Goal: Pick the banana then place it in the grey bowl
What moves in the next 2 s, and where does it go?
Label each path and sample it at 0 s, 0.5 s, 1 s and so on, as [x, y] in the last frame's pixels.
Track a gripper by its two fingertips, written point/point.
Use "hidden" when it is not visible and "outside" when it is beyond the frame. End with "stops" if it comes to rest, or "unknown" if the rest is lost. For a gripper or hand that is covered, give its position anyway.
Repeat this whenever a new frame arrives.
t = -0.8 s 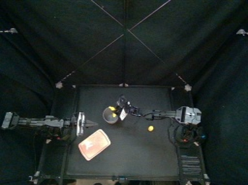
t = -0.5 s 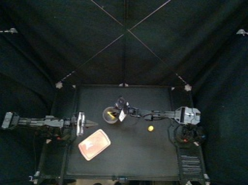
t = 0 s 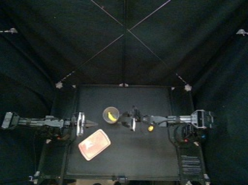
right gripper: [120, 117]/[120, 123] [130, 121]/[131, 129] stops

